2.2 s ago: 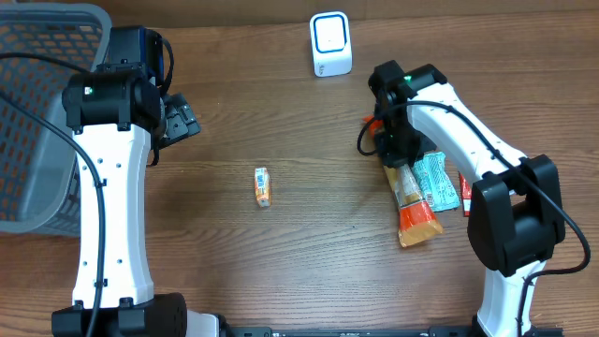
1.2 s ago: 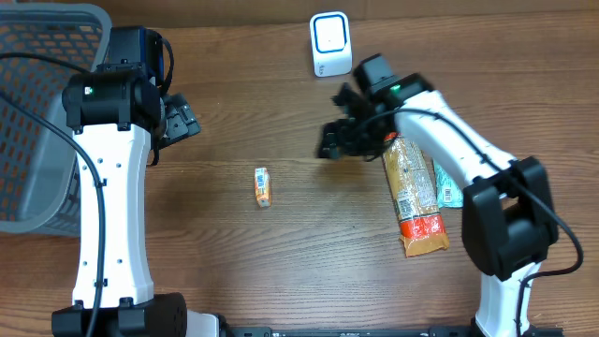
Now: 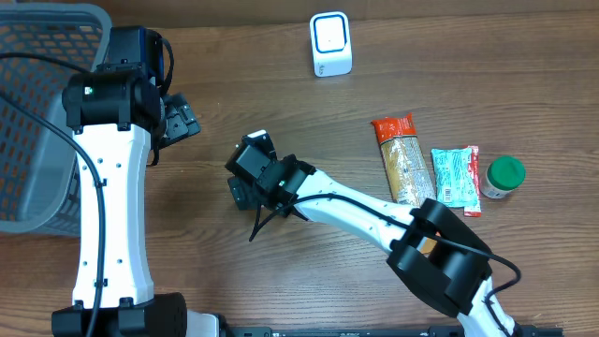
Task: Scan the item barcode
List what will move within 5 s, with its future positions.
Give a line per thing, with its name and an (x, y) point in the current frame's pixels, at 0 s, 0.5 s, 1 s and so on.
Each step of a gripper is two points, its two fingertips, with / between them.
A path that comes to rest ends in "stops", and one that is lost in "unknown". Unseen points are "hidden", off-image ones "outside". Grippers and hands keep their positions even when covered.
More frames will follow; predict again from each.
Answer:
robot's right gripper: (241, 189)/(282, 173) (299, 170)/(340, 160) (304, 153)/(332, 148) (300, 156)/(313, 154) (300, 160)/(313, 157) (299, 160)/(315, 155) (300, 164)/(316, 160) (300, 163)/(315, 158) (308, 164)/(323, 159) (317, 161)/(317, 160) (300, 173)/(300, 173)

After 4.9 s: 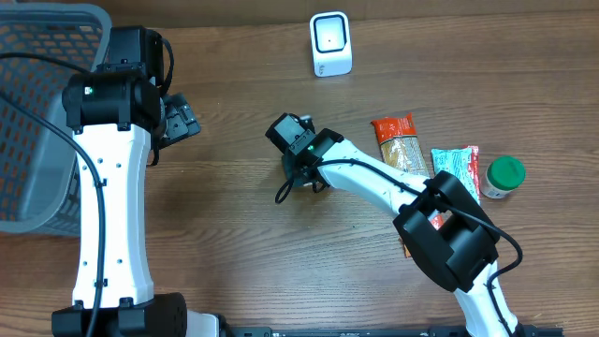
robot's right gripper: (305, 170)/(305, 170) (293, 180)/(300, 178) (283, 176)/(304, 167) (284, 177)/(302, 170) (279, 199)/(282, 197) (296, 195)/(299, 193) (307, 191)/(315, 188) (301, 195)/(311, 190) (295, 201)/(303, 194) (298, 197)/(303, 186) (307, 176)/(314, 163)

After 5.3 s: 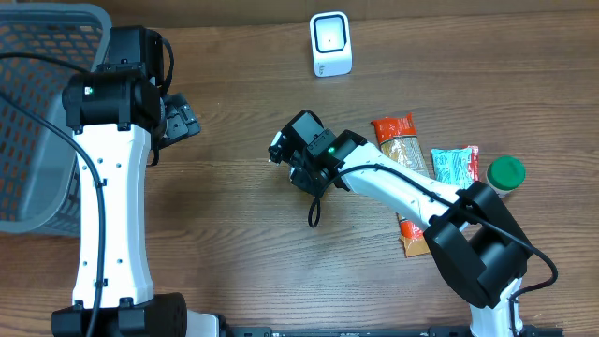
small orange and white pack: (304, 175) (304, 175) (305, 179) (305, 179) (303, 173) (322, 130) (310, 21) (310, 15) (317, 21) (326, 30) (327, 29)
robot's right gripper: (303, 180)/(310, 166) (302, 181)/(308, 168) (304, 186)/(309, 174) (306, 182)/(307, 180) (307, 188)/(308, 188) (323, 128)/(323, 128) (311, 17)/(311, 17) (309, 18)/(309, 18) (329, 29)/(329, 29) (331, 27)/(331, 27) (333, 25)/(333, 25)

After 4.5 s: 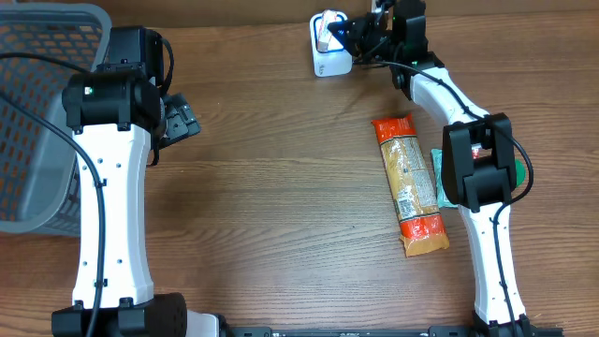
small orange and white pack: (326, 30) (327, 29) (328, 29) (327, 31) (335, 27) (402, 95) (431, 169) stops
robot's right gripper: (331, 27)/(331, 27) (333, 25)/(333, 25) (335, 23)/(335, 23) (332, 28)/(332, 28) (338, 22)/(338, 22) (403, 91)/(403, 91) (414, 157)/(440, 158) (406, 148)/(451, 149) (406, 147)/(451, 148) (406, 145)/(450, 146) (408, 126)/(455, 127)

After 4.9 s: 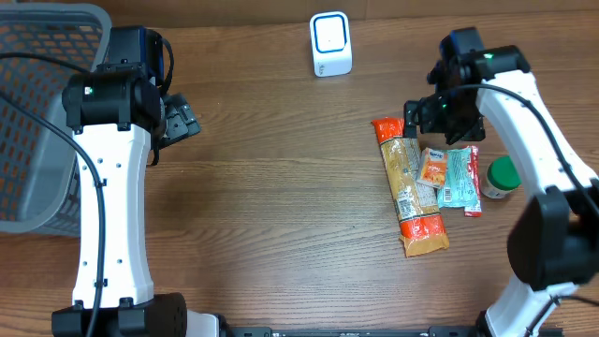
robot's right gripper: (405, 133)/(451, 134) (437, 109)/(494, 106) (503, 202)/(575, 190) (549, 289)/outside (584, 317)/outside (560, 242)/outside (497, 205)/(569, 183) (450, 190)/(504, 175) (442, 196)/(493, 184) stops

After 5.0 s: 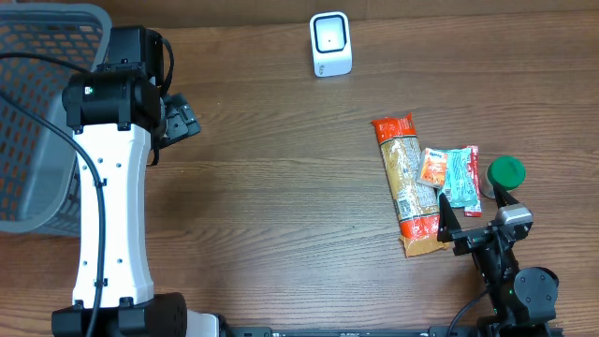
robot's left gripper: (127, 151)/(179, 127) (127, 151)/(179, 127) (95, 171)/(153, 137) (64, 219)/(127, 178) (118, 254)/(170, 222) (131, 181)/(174, 166) (147, 186)/(189, 182) (177, 200)/(213, 187) (183, 200)/(231, 197) stops

